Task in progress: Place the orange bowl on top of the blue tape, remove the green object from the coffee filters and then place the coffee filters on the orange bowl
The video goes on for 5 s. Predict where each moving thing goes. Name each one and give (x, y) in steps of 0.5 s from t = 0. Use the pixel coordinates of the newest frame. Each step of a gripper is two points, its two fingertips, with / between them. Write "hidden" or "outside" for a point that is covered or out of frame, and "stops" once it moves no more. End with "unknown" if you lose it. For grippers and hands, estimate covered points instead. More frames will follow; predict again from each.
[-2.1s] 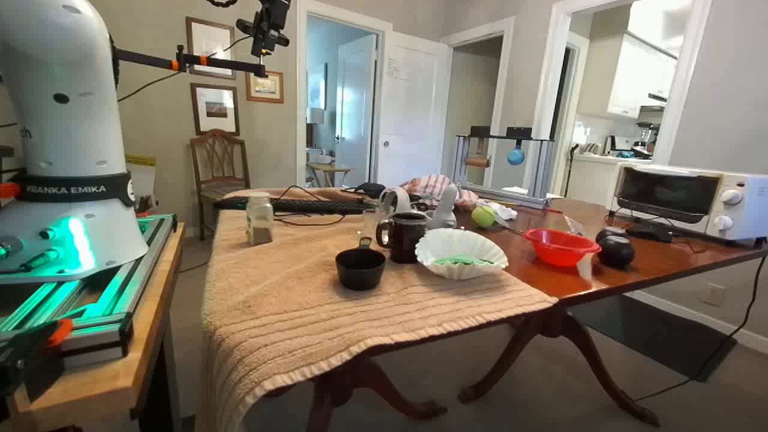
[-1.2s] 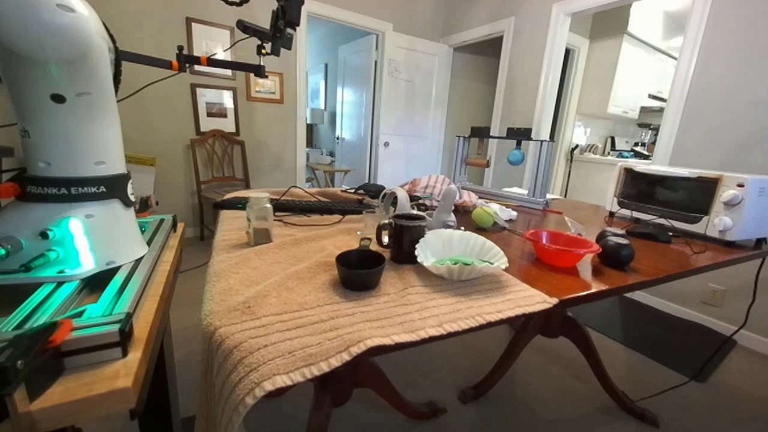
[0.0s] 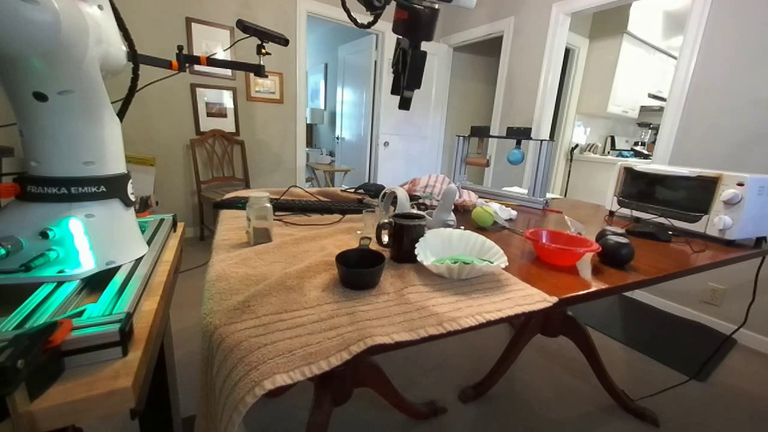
gripper: (403, 109)/(394, 96) (420, 149)/(418, 137) (420, 150)/(419, 138) (467, 170)/(468, 158) (504, 173)/(511, 161) (519, 181)/(525, 168) (527, 217)/(534, 203) (531, 224)/(538, 211) (525, 255)/(536, 240) (541, 260)/(553, 242) (543, 262)/(551, 251)

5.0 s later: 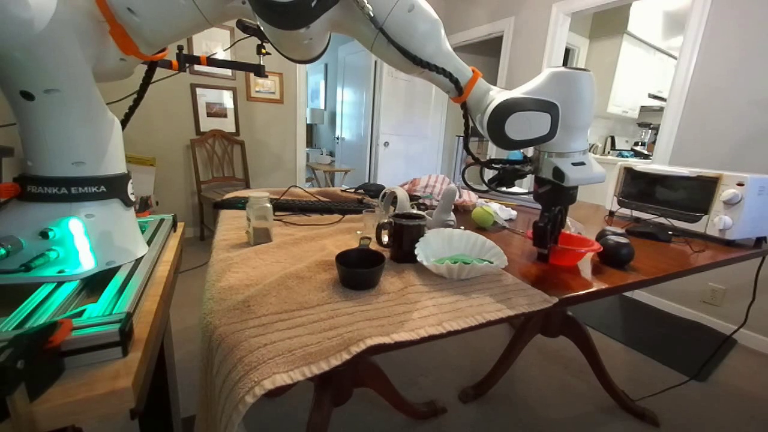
orange bowl: (562, 247) (558, 246) (547, 238) (510, 213) (459, 189) (430, 200) (425, 200) (422, 199) (419, 198) (417, 199) (423, 214)
gripper: (543, 262)/(551, 251) (549, 254)/(550, 253) (540, 248)/(541, 246) (515, 217)/(515, 215) (461, 190)/(460, 189) (441, 211)/(439, 210) (447, 208)/(445, 207) (452, 205)/(449, 204) (445, 203)/(443, 202) (443, 205)/(440, 204) (451, 219)/(449, 218)

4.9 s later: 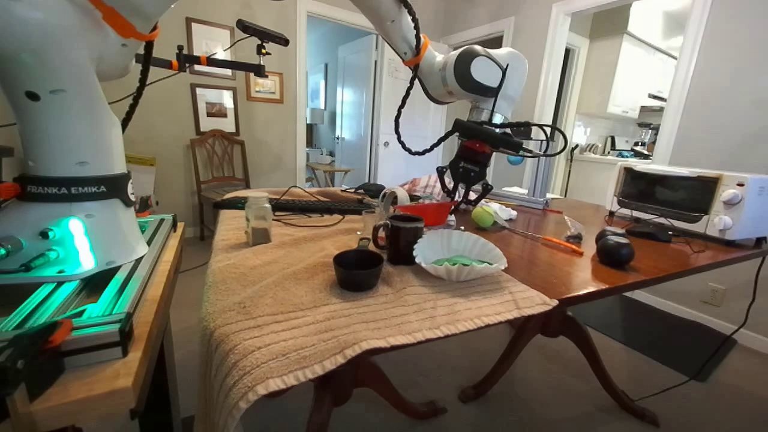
orange bowl: (422, 214) (424, 218) (424, 216) (429, 215) (438, 211) (443, 217) (445, 220) (446, 217) (449, 214) (452, 216) (455, 218)
gripper: (451, 217)/(449, 216) (451, 222)/(449, 221) (450, 220)/(448, 220) (457, 220)/(455, 219) (464, 219)/(462, 218) (472, 226)/(469, 225) (476, 230)/(474, 229) (489, 235)/(467, 221) (500, 232)/(465, 211) (500, 231)/(465, 210) (494, 198)/(466, 184)

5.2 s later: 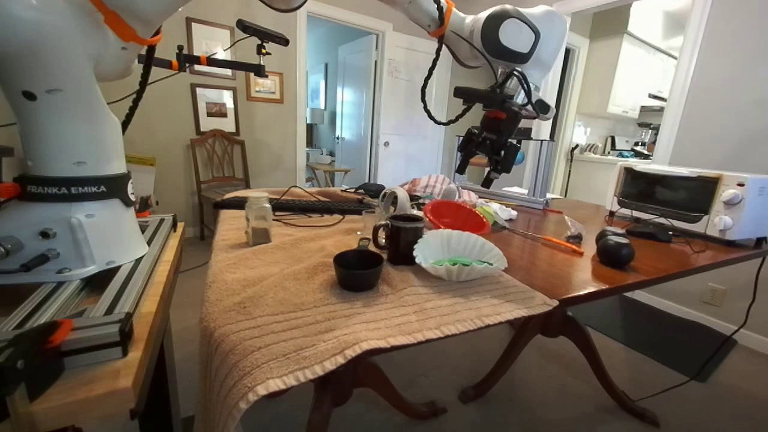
gripper: (485, 188)/(460, 176) (491, 187)/(470, 174) (505, 195)/(495, 181) (485, 198)/(493, 187) (482, 199)/(493, 188) (475, 218)/(494, 207) (482, 235)/(500, 224) (484, 242)/(501, 232) (467, 237)/(488, 227) (438, 253)/(461, 242) (443, 259)/(466, 247)

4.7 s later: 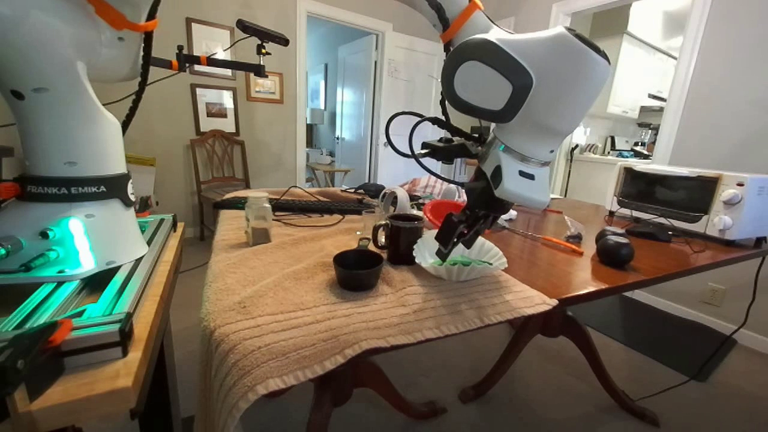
crumpled green object: (461, 264) (462, 264) (464, 266) (465, 263) (463, 254) (476, 229) (529, 193) (553, 175) (559, 197) (561, 225) (558, 241)
gripper: (440, 259)/(463, 247) (443, 259)/(468, 245) (440, 267)/(465, 256) (447, 266)/(460, 261) (450, 257)/(457, 255) (455, 230)/(462, 227) (515, 198)/(519, 193) (543, 172)/(546, 166) (546, 202)/(550, 195) (547, 226)/(551, 221) (540, 237)/(550, 226)

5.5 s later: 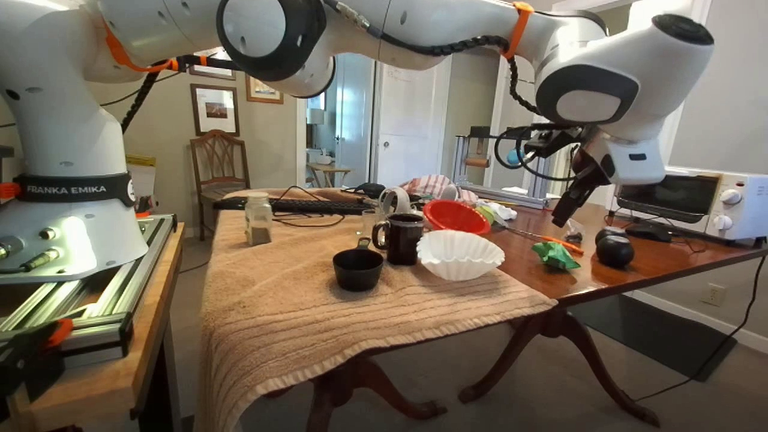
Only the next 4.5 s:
gripper: (558, 226)/(578, 202) (566, 205)/(593, 192) (539, 189)/(565, 185) (500, 211)/(525, 213) (497, 221)/(525, 228) (475, 224)/(504, 237) (459, 235)/(487, 252) (458, 246)/(479, 260) (466, 255)/(470, 257) (481, 249)/(482, 249)

